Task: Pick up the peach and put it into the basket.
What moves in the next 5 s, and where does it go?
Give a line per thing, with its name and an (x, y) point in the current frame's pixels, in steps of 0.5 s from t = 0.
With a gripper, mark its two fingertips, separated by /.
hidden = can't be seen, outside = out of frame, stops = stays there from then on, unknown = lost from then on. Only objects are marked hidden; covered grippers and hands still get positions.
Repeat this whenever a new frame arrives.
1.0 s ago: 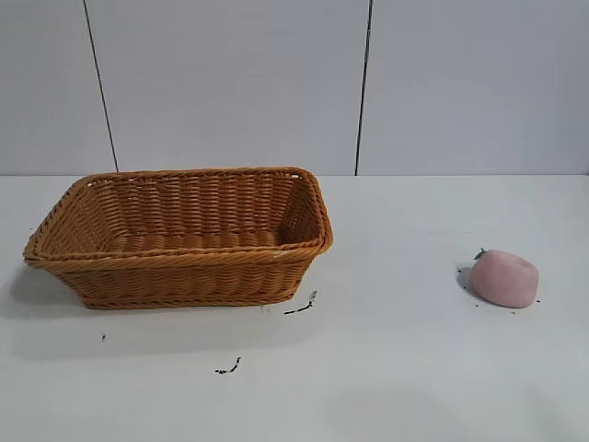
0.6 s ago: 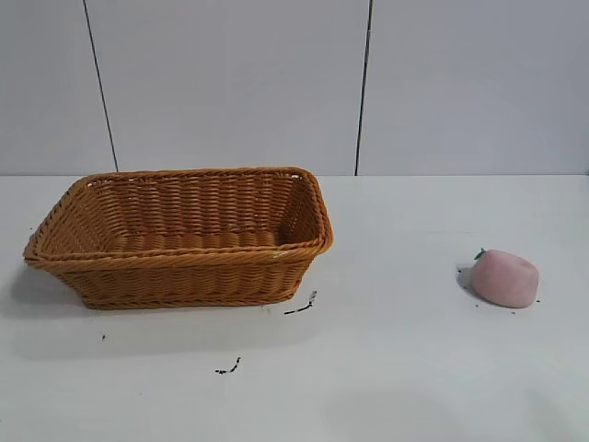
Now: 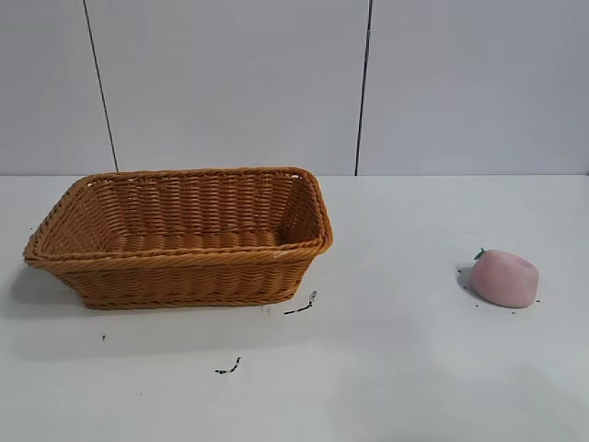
pink peach: (504, 278) (504, 278) (504, 278) (504, 278) (504, 278) (505, 279) (513, 226) (447, 120) (353, 146) (250, 205) (229, 221)
black robot gripper: outside outside (511, 227)/(587, 227) (491, 248)/(572, 247) (472, 268)/(555, 268) (476, 281)/(538, 276) (502, 229)/(526, 219) (438, 123)/(460, 113) (343, 152)/(365, 141) (241, 213)/(262, 202) (278, 194)/(312, 186)

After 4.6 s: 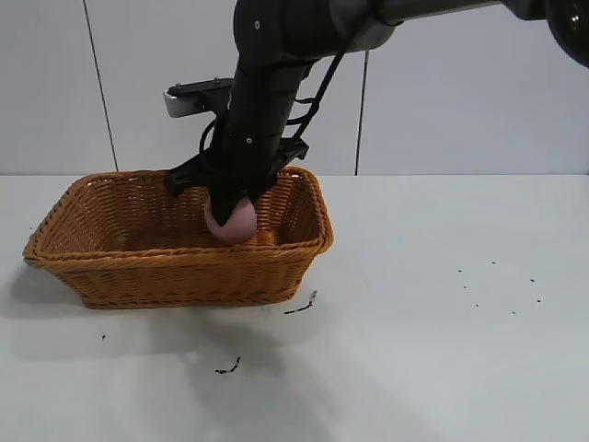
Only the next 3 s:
pink peach: (230, 216) (228, 223) (226, 229) (225, 235) stops
black robot gripper: (221, 226)/(241, 215) (292, 187)/(330, 179) (363, 147)/(419, 143) (433, 108)/(507, 107) (479, 65)/(569, 66) outside outside

